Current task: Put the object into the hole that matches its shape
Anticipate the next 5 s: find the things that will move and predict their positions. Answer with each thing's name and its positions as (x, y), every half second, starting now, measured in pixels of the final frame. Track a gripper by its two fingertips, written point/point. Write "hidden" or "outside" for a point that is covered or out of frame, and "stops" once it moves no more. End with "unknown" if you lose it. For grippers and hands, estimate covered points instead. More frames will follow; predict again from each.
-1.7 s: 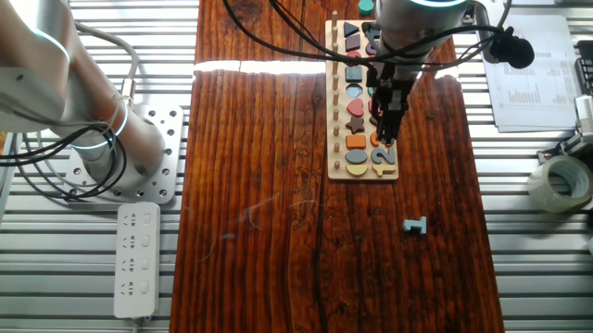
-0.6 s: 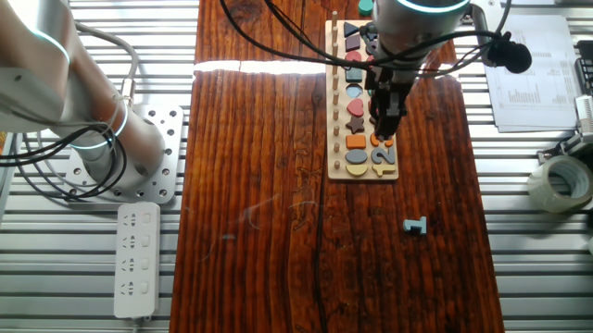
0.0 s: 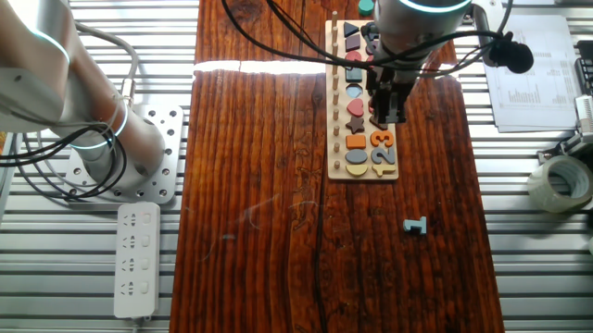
gripper: (377, 113)/(377, 121) (377, 113)/(377, 113) (379, 99)/(379, 99) (384, 89)/(384, 89) (383, 89)/(383, 89) (387, 70)/(387, 70) (387, 45)/(387, 45) (387, 44)/(387, 44) (386, 36)/(386, 36) (383, 5)/(385, 15) outside/(384, 12)

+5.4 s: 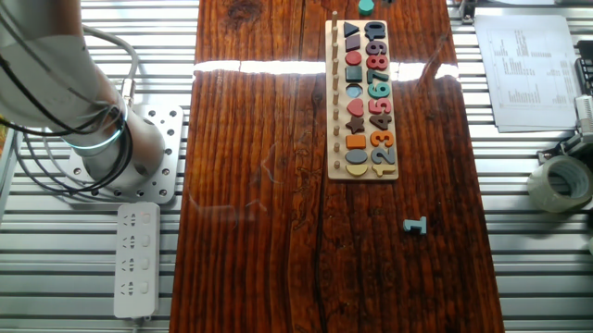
gripper: (383, 0)/(384, 7) outside outside outside outside/(371, 1) outside/(368, 8) outside/(368, 10) (367, 2)/(367, 14) stops

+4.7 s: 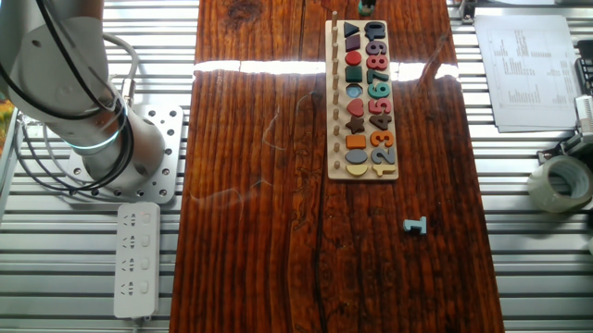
teal polygon block: (366, 6) (366, 6) (366, 6) (366, 6) (366, 6) (366, 5) (366, 0) (370, 0) (378, 7) (381, 23) (384, 36)
gripper: (366, 3)/(366, 16) (365, 4)/(366, 16) (365, 4)/(366, 17) (365, 5)/(365, 17) (365, 5)/(365, 17) (365, 6)/(365, 16) (366, 3)/(366, 13) (369, 1)/(369, 11) (377, 8)/(378, 19) (382, 18)/(384, 29) (382, 34)/(385, 46)

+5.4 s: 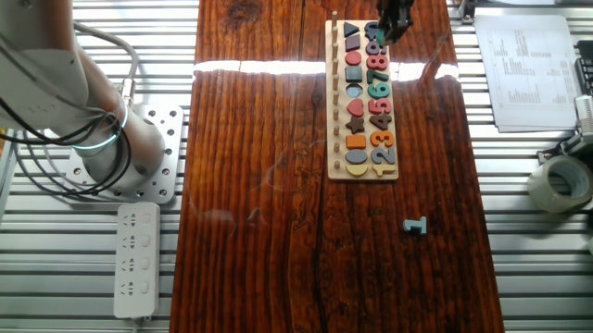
teal polygon block: (384, 37) (380, 52) (373, 68) (364, 79) (359, 85) (358, 86) (358, 87) (356, 88) stops
gripper: (382, 34)/(385, 46) (382, 37)/(382, 48) (373, 67)/(373, 79) (362, 76)/(363, 89) (360, 80)/(361, 93) (359, 81)/(360, 94) (357, 82)/(359, 94) (357, 83)/(359, 95) stops

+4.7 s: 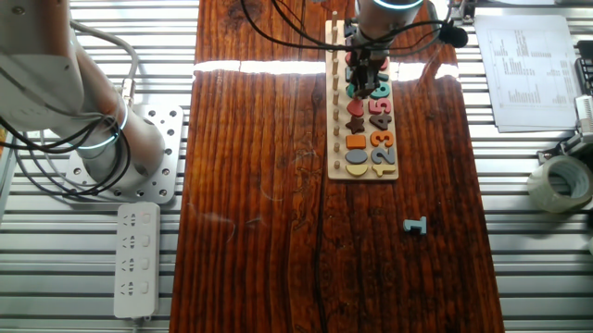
gripper: (355, 85)/(357, 98) (354, 86)/(356, 98) (353, 86)/(355, 98) (353, 86)/(356, 98) (354, 86)/(356, 98) (354, 85)/(356, 98) (356, 84)/(359, 99) (362, 80)/(365, 95) (368, 75)/(371, 90) (381, 77)/(382, 80) (364, 75)/(364, 75)

